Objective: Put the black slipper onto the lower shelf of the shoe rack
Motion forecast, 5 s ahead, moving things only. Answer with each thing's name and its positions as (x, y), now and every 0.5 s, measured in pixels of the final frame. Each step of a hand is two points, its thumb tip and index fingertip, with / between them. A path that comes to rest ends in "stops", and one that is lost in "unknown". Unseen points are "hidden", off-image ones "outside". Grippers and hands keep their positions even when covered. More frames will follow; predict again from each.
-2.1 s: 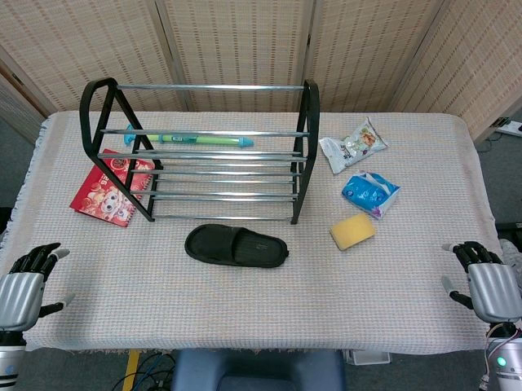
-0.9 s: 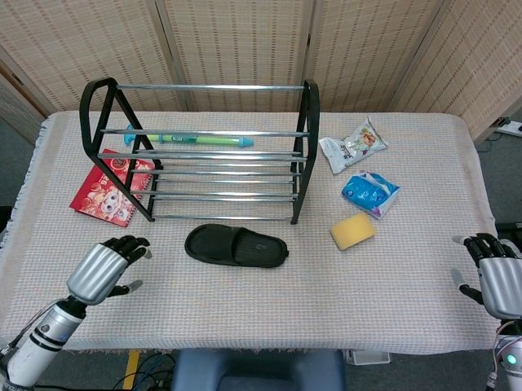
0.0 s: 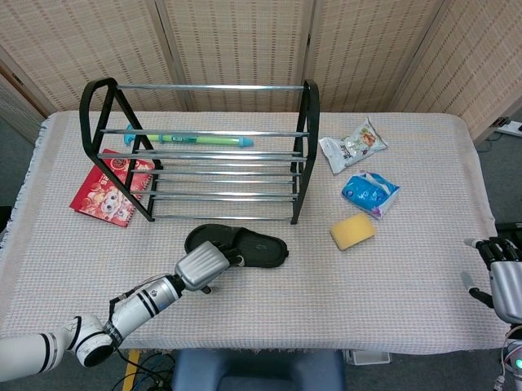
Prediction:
black slipper: (236, 246) (236, 246) (236, 246) (223, 256) (194, 266) (194, 266) (194, 266) (194, 266) (193, 268) (195, 273) (190, 276)
left robot hand: (217, 288)/(242, 262) (228, 285)/(254, 262) (228, 279)/(252, 264) (207, 286)/(228, 268) (179, 291)/(199, 271) (195, 301)/(217, 281) (199, 306)/(223, 290) (200, 307)/(221, 295) (199, 307)/(218, 300) (199, 310)/(219, 304) (193, 314)/(212, 309)
right robot hand: (463, 273)/(465, 242) (468, 275)/(470, 243) (472, 276)/(475, 244) (473, 279)/(476, 247) (469, 278)/(471, 248) (470, 280)/(472, 248) (470, 281)/(473, 250) (472, 282)/(474, 251) (472, 283)/(474, 252) (472, 282)/(475, 251) (467, 280)/(470, 248)

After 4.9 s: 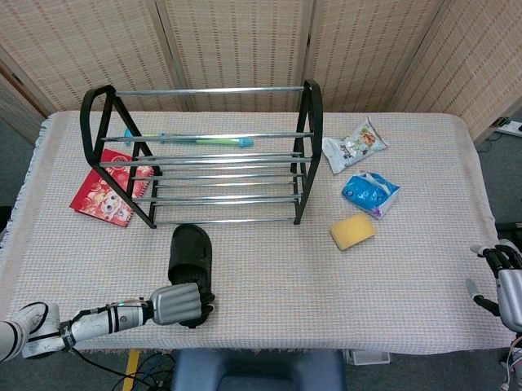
black slipper: (190, 275) (188, 281) (196, 264) (201, 242) (202, 218) (196, 207) (186, 196) (177, 194) (181, 201) (187, 204) (188, 204)
left robot hand: (194, 313)/(213, 307) (190, 319)/(209, 314) (199, 306)/(217, 300) (207, 284)/(225, 277) (210, 260)/(226, 254) (208, 246)/(223, 243) (201, 238)/(217, 234) (195, 237)/(211, 230) (197, 241)/(213, 231) (202, 239)/(219, 228) (203, 243)/(222, 231)
right robot hand: (468, 280)/(471, 248) (463, 278)/(466, 247) (466, 279)/(469, 248) (469, 280)/(472, 249) (474, 282)/(478, 251) (479, 284)/(483, 253) (480, 284)/(484, 253) (480, 284)/(484, 253) (481, 284)/(485, 254) stops

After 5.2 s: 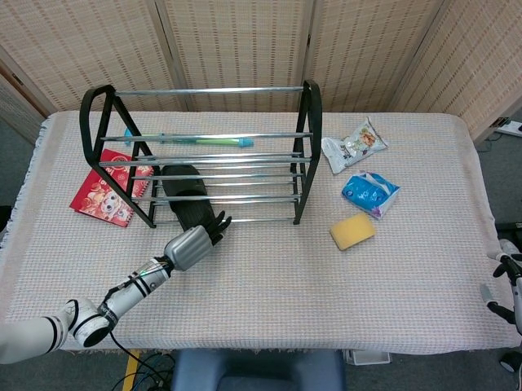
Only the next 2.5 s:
left robot hand: (202, 245)/(223, 233) (202, 247)/(222, 234) (199, 247)/(219, 235) (190, 255)/(205, 240) (144, 267)/(156, 242) (79, 287)/(79, 245)
right robot hand: (483, 285)/(488, 255) (484, 287)/(490, 256) (484, 287)/(489, 256) (483, 284)/(489, 253) (473, 280)/(478, 249) (451, 276)/(452, 246)

